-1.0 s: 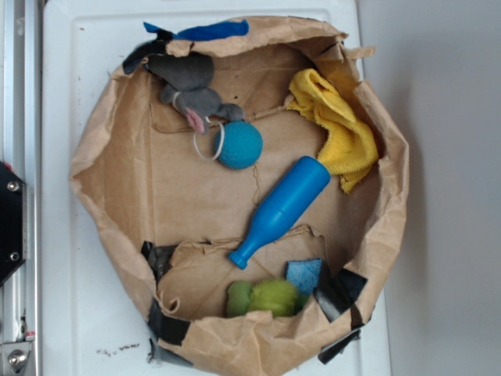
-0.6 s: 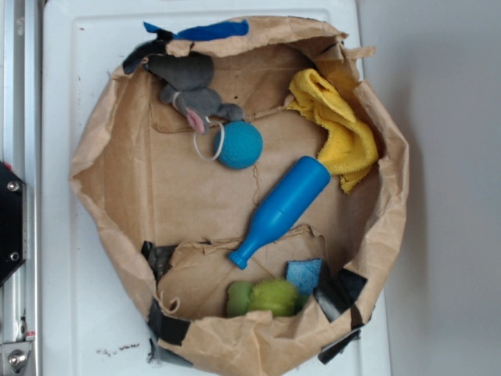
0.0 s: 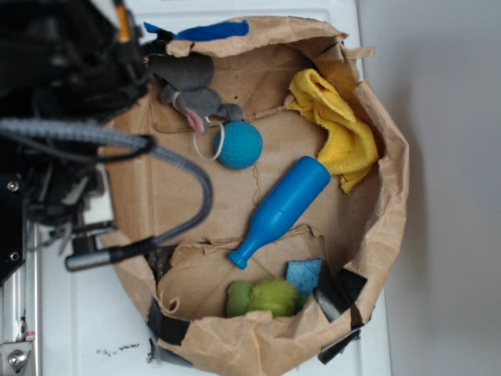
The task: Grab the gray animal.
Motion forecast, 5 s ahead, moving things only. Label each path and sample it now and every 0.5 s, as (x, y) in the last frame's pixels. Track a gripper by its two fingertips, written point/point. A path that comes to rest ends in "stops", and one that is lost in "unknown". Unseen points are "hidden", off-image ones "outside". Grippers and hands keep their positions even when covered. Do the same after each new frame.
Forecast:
robot's right gripper: (95, 104)/(107, 221) (248, 101)/(208, 199) (299, 148)/(232, 218) (299, 147)/(232, 217) (283, 144)/(222, 205) (234, 142)/(169, 189) (229, 123)/(169, 166) (218, 109)/(160, 151) (219, 109)/(161, 151) (229, 95)/(174, 136) (227, 101)/(176, 138)

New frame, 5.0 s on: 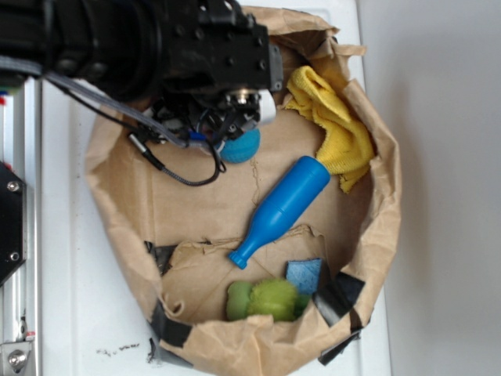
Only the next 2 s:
gray plush mouse: hidden hidden (196, 98) (201, 119) (207, 141)
teal dimpled ball: (237, 140) (237, 143) (242, 157) stops
robot's right gripper: (227, 101)/(176, 138) (219, 112)/(178, 142) (225, 118)/(187, 156) (238, 155)/(213, 209) (248, 143)/(233, 206)

